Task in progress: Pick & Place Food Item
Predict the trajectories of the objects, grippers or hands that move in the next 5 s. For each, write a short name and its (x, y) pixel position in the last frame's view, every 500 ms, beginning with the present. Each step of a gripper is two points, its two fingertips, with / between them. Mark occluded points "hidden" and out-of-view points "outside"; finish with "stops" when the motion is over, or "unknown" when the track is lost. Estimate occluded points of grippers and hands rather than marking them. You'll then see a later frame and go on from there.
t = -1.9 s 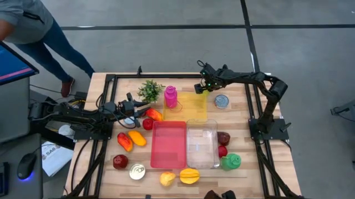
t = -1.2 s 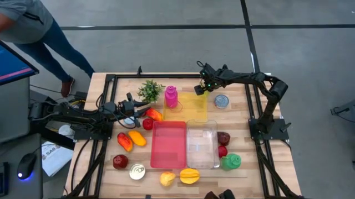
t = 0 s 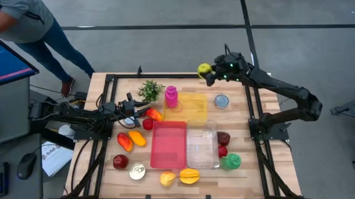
green apple: (205, 70) (201, 86) (200, 105) (203, 115) (203, 123) (202, 129) (202, 130) (203, 131) (203, 132) (203, 133) (203, 136)
robot's right gripper: (200, 74)/(207, 68) (196, 91)/(202, 84) (197, 111)/(201, 102) (202, 121)/(206, 111) (200, 129)/(205, 119) (200, 134)/(205, 124) (200, 137)/(205, 125) (200, 137)/(205, 124) (201, 138)/(205, 126) (199, 137)/(204, 125) (198, 137)/(203, 124)

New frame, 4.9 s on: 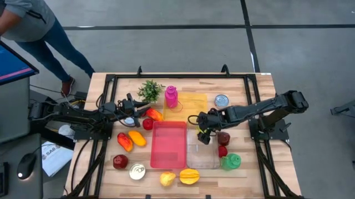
green apple: (204, 134) (200, 143) (201, 141) stops
robot's right gripper: (198, 135)/(204, 122) (196, 132)/(200, 119) (196, 120)/(197, 106) (203, 105)/(205, 90) (209, 99)/(208, 86) (212, 95)/(214, 85) (210, 90)/(214, 80) (209, 89)/(213, 80) (210, 87)/(213, 80) (210, 80)/(210, 79) (210, 75)/(210, 75)

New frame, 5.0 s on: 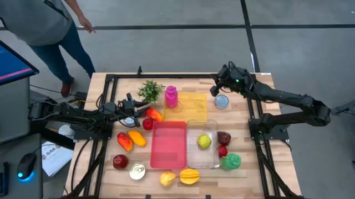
robot's left gripper: (149, 103)/(150, 107) (149, 103)/(150, 106) (152, 101)/(153, 104) (148, 111)/(149, 114) (143, 117)/(144, 121) (143, 117)/(144, 121) (143, 113)/(146, 124) (145, 115)/(147, 127) (147, 119)/(149, 131) (150, 120)/(152, 132) (150, 122)/(151, 131)

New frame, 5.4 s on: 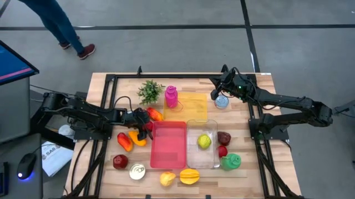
bright red apple: (148, 125) (145, 121) (145, 113) (146, 105) (152, 100) (154, 98) (163, 95) (171, 91) (171, 92) stops
robot's left gripper: (149, 122)/(151, 131) (146, 119)/(149, 128) (147, 112)/(148, 121) (147, 97)/(150, 110) (154, 93)/(158, 104) (155, 90)/(160, 102) (167, 91)/(170, 103) (172, 84)/(176, 97) stops
robot's right gripper: (209, 78)/(209, 78) (209, 78)/(209, 78) (209, 78)/(209, 78) (207, 77)/(207, 77) (205, 76)/(205, 75) (202, 81)/(205, 76) (196, 88)/(199, 81) (182, 93)/(183, 85) (172, 95)/(173, 86) stops

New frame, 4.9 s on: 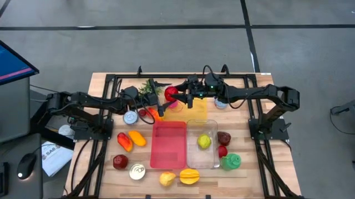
bright red apple: (171, 93) (175, 92) (189, 91) (202, 99) (199, 118) (197, 129) (195, 131) stops
robot's left gripper: (172, 84)/(176, 99) (165, 78)/(171, 94) (159, 80)/(164, 94) (157, 80)/(162, 94) (157, 81)/(162, 94) (157, 81)/(162, 94) (157, 81)/(162, 94) (157, 81)/(162, 94) (157, 82)/(162, 95) (158, 84)/(162, 97) (152, 100)/(155, 111)
robot's right gripper: (171, 95)/(172, 89) (175, 93)/(176, 87) (188, 91)/(191, 84) (200, 102)/(203, 95) (196, 124)/(198, 115) (195, 135)/(196, 126) (194, 135)/(196, 125) (193, 129)/(194, 119) (194, 121)/(193, 109) (202, 105)/(202, 101) (203, 97)/(203, 96)

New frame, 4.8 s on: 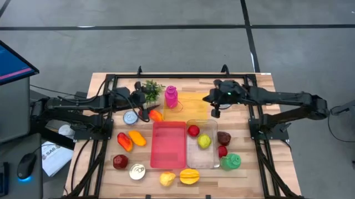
yellow mango: (137, 138) (137, 138) (137, 138) (137, 138) (137, 138) (136, 137) (135, 137) (135, 136) (136, 134) (140, 123) (146, 109)
robot's left gripper: (157, 93)/(160, 105) (138, 110)/(142, 120) (131, 118)/(136, 126) (139, 128)/(139, 139) (138, 130)/(138, 142) (140, 134)/(138, 145) (138, 136)/(137, 144) (138, 136)/(137, 143) (139, 136)/(139, 142) (146, 120)/(147, 126) (153, 103)/(155, 111)

